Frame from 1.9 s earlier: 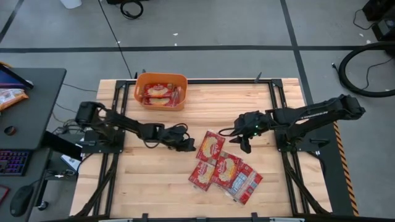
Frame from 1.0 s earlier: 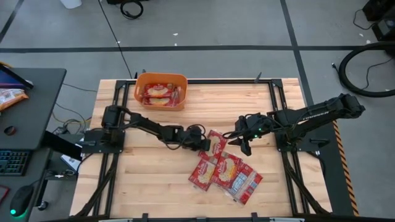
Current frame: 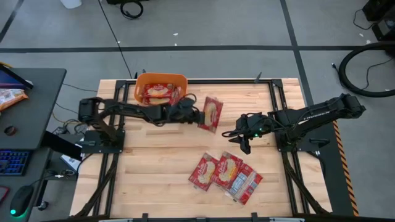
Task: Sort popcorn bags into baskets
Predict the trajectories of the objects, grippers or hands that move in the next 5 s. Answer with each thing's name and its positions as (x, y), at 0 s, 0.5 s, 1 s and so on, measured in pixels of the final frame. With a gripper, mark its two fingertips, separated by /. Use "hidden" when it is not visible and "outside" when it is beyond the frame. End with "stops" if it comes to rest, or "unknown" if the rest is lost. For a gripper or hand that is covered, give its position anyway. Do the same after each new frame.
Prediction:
red popcorn bag: (210, 114) (188, 106) (166, 98) (157, 94) stops
robot's left gripper: (205, 117)/(205, 117) (184, 106)/(184, 106) (161, 100)/(162, 100) (155, 97)/(155, 97) (153, 91)/(153, 88) (159, 98)/(161, 94) (182, 99)/(184, 99) (184, 134)/(187, 135) (187, 152)/(189, 154) (198, 156)/(201, 157) (198, 156)/(201, 158)
robot's right gripper: (229, 141)/(229, 136) (228, 140)/(229, 134) (227, 138)/(227, 133) (225, 138)/(226, 132) (225, 138)/(226, 132) (224, 136)/(225, 131) (224, 137)/(225, 131) (225, 145)/(225, 140) (229, 162)/(227, 156) (244, 171)/(241, 166) (240, 169)/(238, 163)

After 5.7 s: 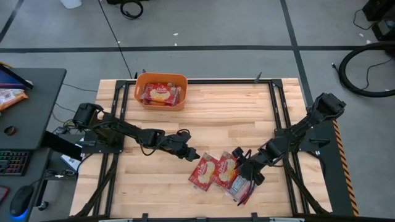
red popcorn bag: (226, 170) (224, 169) (223, 166) (225, 162) (218, 151) (219, 149) (216, 147) (213, 145) (204, 135) (186, 114) (168, 93)
robot's left gripper: (197, 156)/(200, 158) (197, 156)/(200, 158) (198, 156)/(201, 157) (205, 148)/(208, 151) (207, 143)/(210, 151) (209, 137)/(212, 147) (209, 139)/(211, 149) (208, 143)/(208, 147) (199, 135)/(199, 136) (178, 103)/(178, 104) (166, 87)/(166, 88)
robot's right gripper: (239, 175)/(234, 169) (235, 175)/(231, 169) (232, 170)/(231, 170) (232, 160)/(232, 160) (225, 149)/(225, 149) (233, 148)/(233, 148) (222, 145)/(222, 145) (219, 142)/(219, 141) (220, 123)/(220, 118) (227, 109)/(228, 104) (226, 115)/(227, 111)

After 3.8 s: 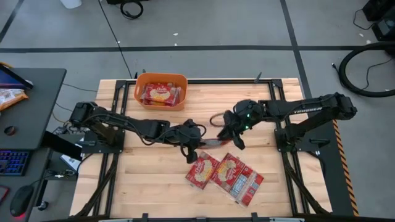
red popcorn bag: (212, 144) (194, 123) (176, 102) (161, 86) (158, 88) (156, 90) stops
red popcorn bag: (228, 172) (228, 172) (228, 172) (228, 172) (228, 172) (228, 172) (228, 172) (228, 172) (228, 172) (228, 172) (222, 165)
red and blue popcorn bag: (246, 186) (246, 186) (246, 186) (246, 186) (246, 186) (246, 186) (246, 186) (246, 186) (246, 186) (246, 186) (240, 180)
robot's left gripper: (206, 142)/(207, 143) (186, 117)/(186, 118) (168, 93)/(168, 94) (161, 82)/(161, 83) (157, 85)/(158, 87) (155, 84)/(158, 90) (157, 93)/(162, 97) (175, 125)/(177, 129) (175, 141)/(177, 145) (173, 150)/(174, 153) (175, 152)/(175, 156)
robot's right gripper: (218, 140)/(218, 137) (227, 107)/(228, 102) (225, 113)/(227, 108) (226, 115)/(227, 111) (226, 112)/(228, 108) (226, 114)/(227, 110) (225, 117)/(226, 113) (227, 133)/(226, 129) (239, 163)/(237, 158) (255, 189)/(252, 184) (242, 191)/(239, 186)

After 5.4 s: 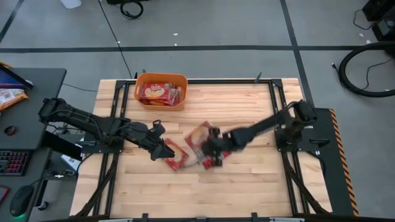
red popcorn bag: (173, 154) (166, 152) (163, 151) (163, 151) (162, 151) (163, 152) (163, 153) (160, 133) (158, 102) (156, 90) (156, 89)
red popcorn bag: (201, 138) (195, 127) (193, 122) stops
robot's left gripper: (174, 153)/(175, 156) (161, 161)/(163, 167) (162, 167)/(162, 174) (162, 158)/(162, 167) (160, 158)/(160, 164) (157, 159)/(157, 159) (157, 155)/(157, 155) (153, 134)/(153, 134) (152, 103)/(152, 103) (151, 89)/(151, 90) (164, 97)/(167, 101)
robot's right gripper: (207, 153)/(207, 149) (210, 143)/(210, 139) (212, 149)/(213, 145) (212, 149)/(212, 145) (212, 150)/(213, 146) (212, 150)/(213, 146) (212, 149)/(213, 145) (212, 149)/(213, 145) (211, 148)/(211, 144) (217, 152)/(218, 148) (219, 151)/(219, 147)

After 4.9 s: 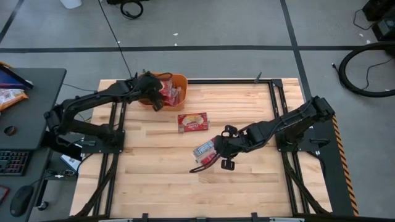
red popcorn bag: (193, 122) (193, 122) (193, 122) (193, 122) (193, 121) (189, 118) (179, 105) (163, 83) (157, 80) (156, 81) (156, 86)
robot's left gripper: (157, 90)/(160, 95) (178, 118)/(181, 122) (192, 125)/(194, 130) (197, 124)/(198, 129) (195, 126)/(196, 131) (192, 126)/(192, 126) (182, 105)/(182, 105) (161, 83)/(161, 83) (156, 77)/(156, 77) (157, 85)/(158, 86) (163, 101)/(164, 104)
robot's right gripper: (219, 152)/(219, 148) (226, 134)/(226, 130) (228, 129)/(229, 125) (234, 129)/(235, 126) (236, 131)/(236, 128) (235, 131)/(236, 127) (233, 128)/(233, 124) (230, 127)/(231, 123) (229, 124)/(231, 121) stops

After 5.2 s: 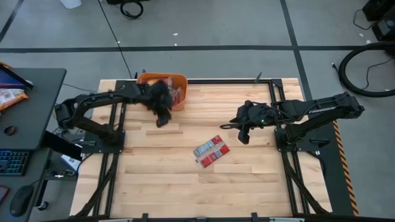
red and blue popcorn bag: (211, 151) (211, 151) (211, 151) (211, 151) (211, 151) (213, 150) (211, 151) (211, 147) (209, 147) (207, 148) (188, 106)
robot's left gripper: (171, 116)/(171, 118) (183, 134)/(184, 137) (180, 148)/(181, 151) (177, 149)/(178, 152) (176, 149)/(177, 152) (179, 150)/(179, 153) (188, 145)/(189, 150) (194, 142)/(194, 153) (198, 144)/(198, 150) (197, 148)/(197, 149) (178, 111)/(179, 112)
robot's right gripper: (229, 125)/(230, 122) (223, 141)/(222, 136) (221, 159)/(218, 152) (217, 161)/(214, 154) (219, 159)/(217, 155) (218, 156)/(218, 155) (216, 152)/(216, 152) (213, 147)/(213, 147) (212, 146)/(211, 145) (212, 140)/(212, 137) (223, 122)/(223, 119)

